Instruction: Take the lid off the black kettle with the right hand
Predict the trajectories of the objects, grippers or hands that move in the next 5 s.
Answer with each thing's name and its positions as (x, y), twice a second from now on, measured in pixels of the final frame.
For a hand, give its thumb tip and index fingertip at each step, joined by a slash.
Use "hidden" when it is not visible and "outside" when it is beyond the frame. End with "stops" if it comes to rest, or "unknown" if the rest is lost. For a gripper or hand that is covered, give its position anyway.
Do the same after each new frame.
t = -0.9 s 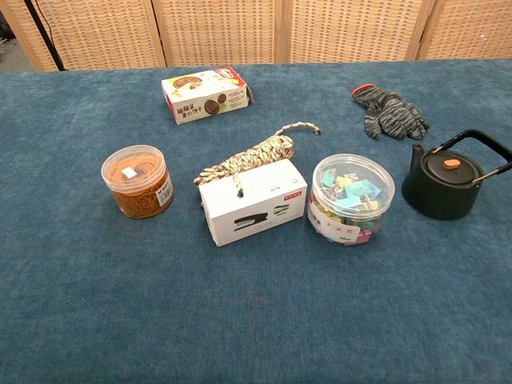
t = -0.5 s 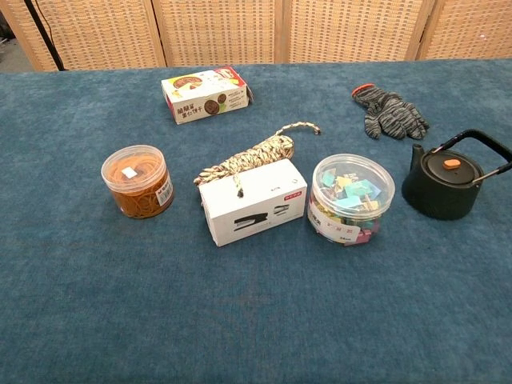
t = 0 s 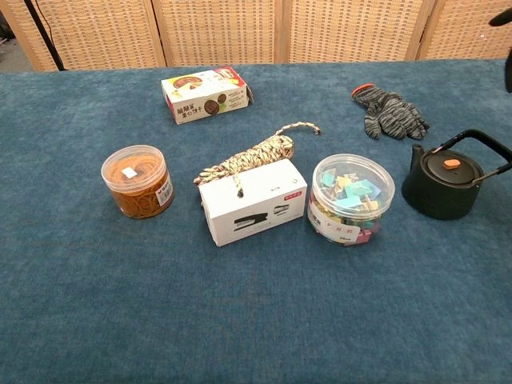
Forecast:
black kettle lid with orange knob: (451, 168) (451, 168) (451, 168) (451, 168) (451, 168) (450, 168) (449, 164) (449, 157) (463, 172) (508, 218) (510, 253)
right robot hand: (510, 117)/(510, 90) (454, 142)/(441, 126) (442, 155)/(435, 146) (448, 163)/(442, 153) (453, 168)/(446, 158) (451, 167)/(444, 158) (451, 163)/(445, 153) (451, 155)/(445, 145) (468, 169)/(460, 158) (510, 216)/(508, 205) (510, 250)/(510, 239)

